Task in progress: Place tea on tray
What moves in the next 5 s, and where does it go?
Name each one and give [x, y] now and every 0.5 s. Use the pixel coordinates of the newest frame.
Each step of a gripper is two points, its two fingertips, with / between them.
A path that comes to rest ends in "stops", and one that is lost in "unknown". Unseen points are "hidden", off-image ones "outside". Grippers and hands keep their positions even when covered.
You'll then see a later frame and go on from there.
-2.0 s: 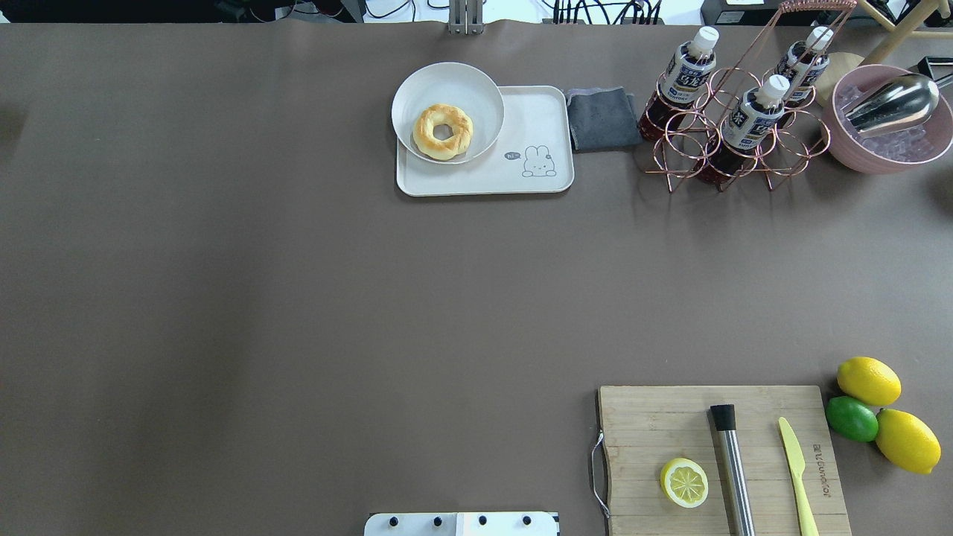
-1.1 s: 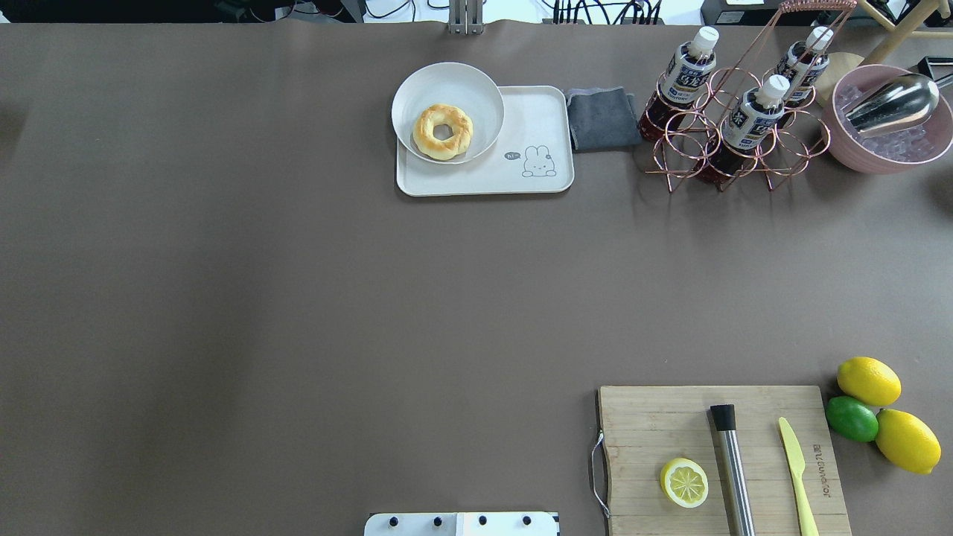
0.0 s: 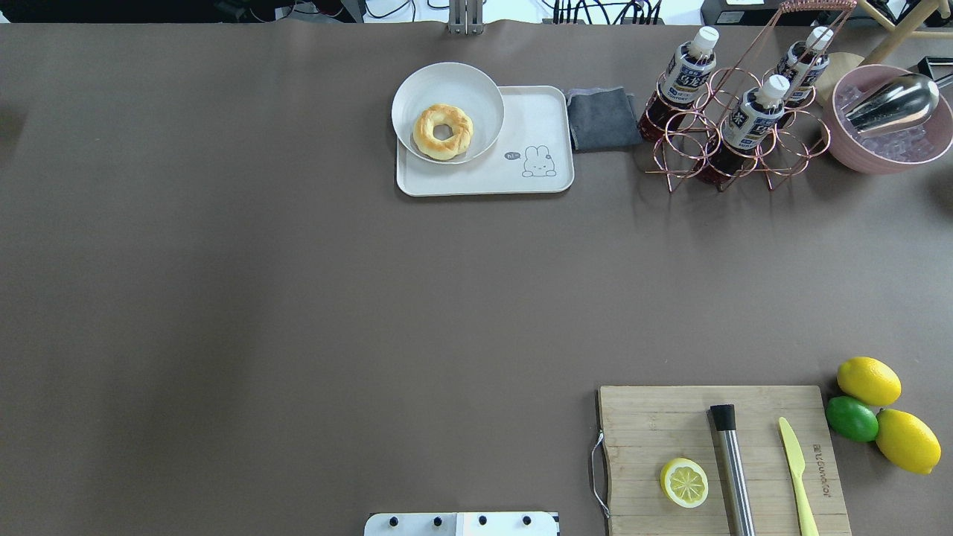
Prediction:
tea bottle with white cap: [744, 131] [744, 131] [744, 131] [744, 131] [744, 131] [744, 131] [744, 131] [744, 131] [741, 129] [760, 104] [771, 71]
robot's right gripper: outside outside outside [807, 114]/[870, 113] [756, 95]/[811, 93] [754, 93]/[803, 91] [759, 93]/[794, 92] [760, 92]/[793, 91] [760, 86]/[781, 85] [781, 58]/[803, 58] [819, 10]/[844, 11]

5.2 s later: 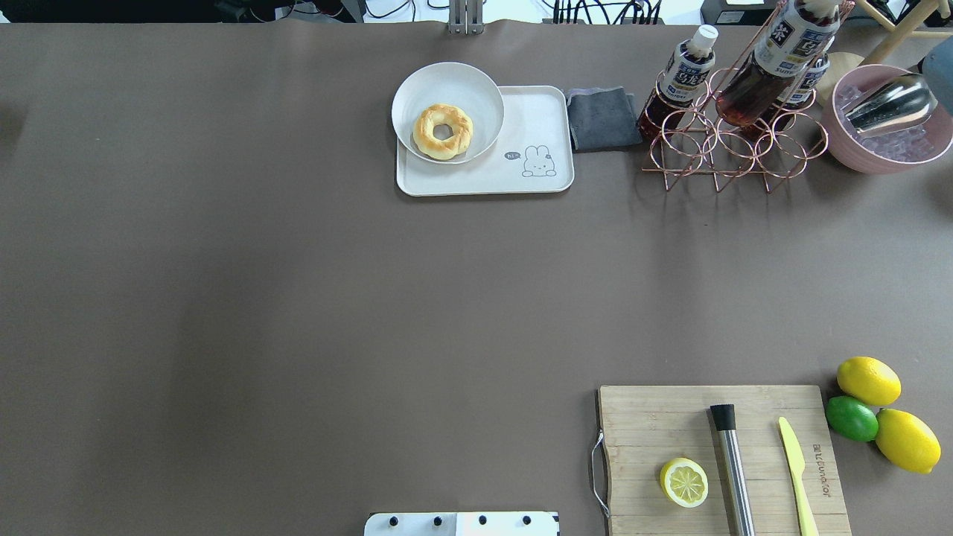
tea bottle with white cap: [774, 61] [651, 127] [505, 215] [456, 261] [447, 271] stops
robot's left gripper: outside outside outside outside outside outside outside outside [25, 142]/[73, 149] [191, 160]/[247, 159] [320, 196]/[389, 197]
robot's right gripper: outside [702, 26]/[727, 30] [513, 149]/[538, 153] [440, 222]/[465, 225] [432, 235]/[457, 238] [433, 241]/[457, 243] [431, 242]/[459, 245] [408, 226]/[480, 234] [499, 166]/[570, 173] [648, 154]/[713, 150] [806, 162]/[870, 153]

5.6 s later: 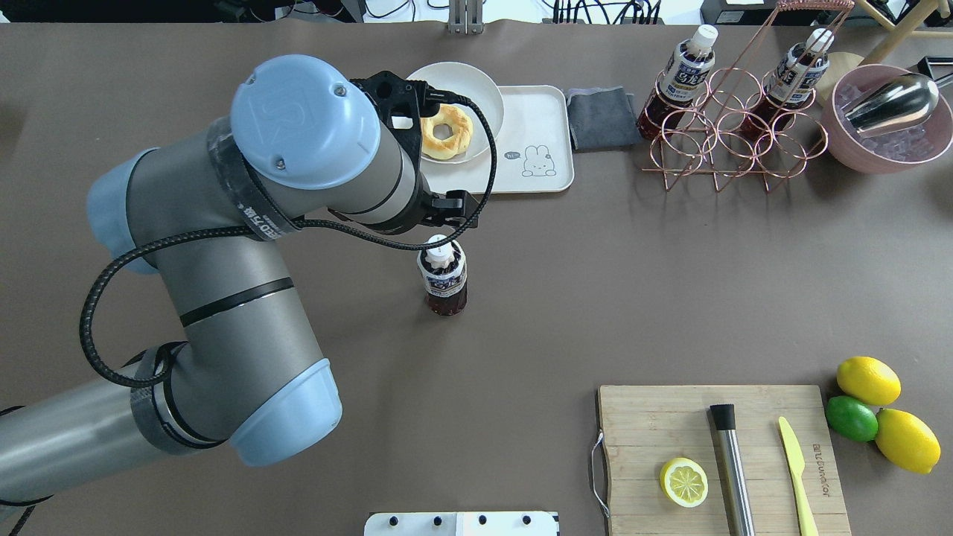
tea bottle with white cap: [444, 275] [444, 275] [444, 275] [444, 275] [444, 275] [445, 274] [451, 267] [479, 226] [512, 179] hidden hidden
robot's left gripper: [387, 219]/[457, 224] [390, 215]/[458, 221] [403, 233]/[469, 241] [414, 242]/[474, 249] [416, 242]/[469, 248] [427, 242]/[458, 246] [433, 235]/[457, 238] [460, 193]/[485, 196] [520, 107]/[544, 109] [546, 44]/[568, 45] [543, 50]/[564, 51]

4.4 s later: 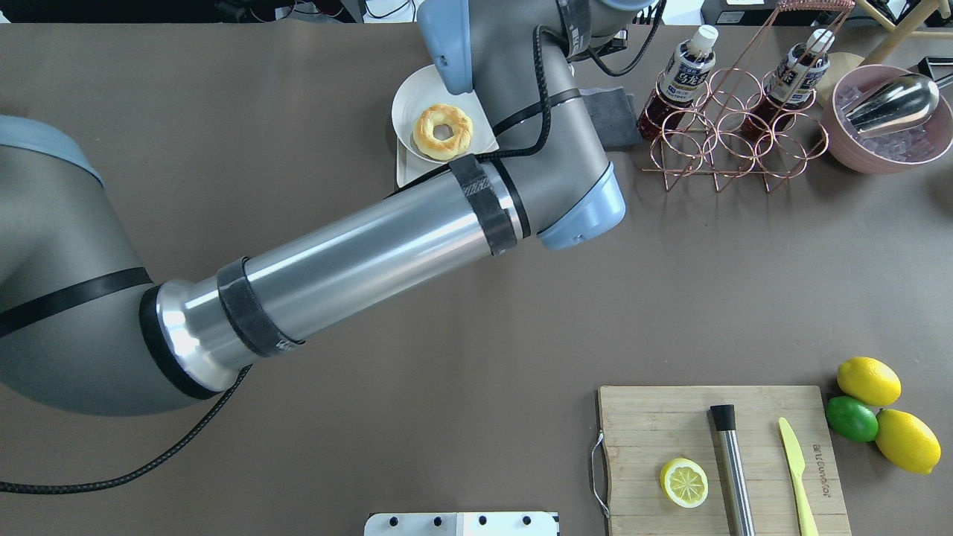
robot's left gripper: [543, 55]/[565, 56] [541, 45]/[563, 45] [549, 64]/[571, 65] [550, 69]/[571, 70] [542, 67]/[580, 71] [538, 49]/[599, 53] [497, 35]/[564, 36] [308, 96]/[375, 107] [7, 113]/[71, 142] outside outside

